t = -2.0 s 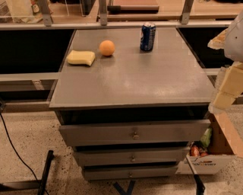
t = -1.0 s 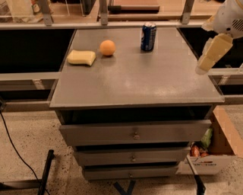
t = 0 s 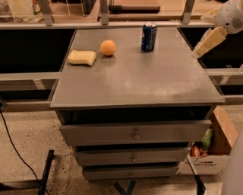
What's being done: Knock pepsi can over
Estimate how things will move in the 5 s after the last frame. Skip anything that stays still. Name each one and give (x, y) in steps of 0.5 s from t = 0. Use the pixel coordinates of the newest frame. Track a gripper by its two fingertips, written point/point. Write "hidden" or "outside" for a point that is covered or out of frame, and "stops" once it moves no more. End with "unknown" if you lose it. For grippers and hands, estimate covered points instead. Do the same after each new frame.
robot gripper: (194, 55)/(201, 18) (189, 55)/(199, 19) (183, 54)/(196, 21) (176, 52)/(193, 21) (169, 49)/(190, 22) (162, 47)/(185, 23) (157, 49)/(179, 25) (152, 50)/(175, 26) (148, 50)/(171, 26) (146, 49)/(169, 27) (145, 49)/(167, 27)

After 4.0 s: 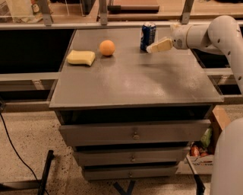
blue pepsi can: (148, 37) (148, 37) (148, 37) (148, 37) (148, 37) (148, 37) (148, 37) (148, 37) (154, 37) (158, 43) (162, 58)
robot gripper: (148, 50)/(171, 26) (146, 49)/(169, 27) (145, 49)/(167, 27) (142, 49)/(165, 28) (140, 50)/(162, 29) (140, 46)/(156, 29) (139, 43)/(149, 32) (140, 41)/(144, 35) (146, 43)/(149, 36) (151, 51)/(153, 44) (157, 67)/(158, 59)

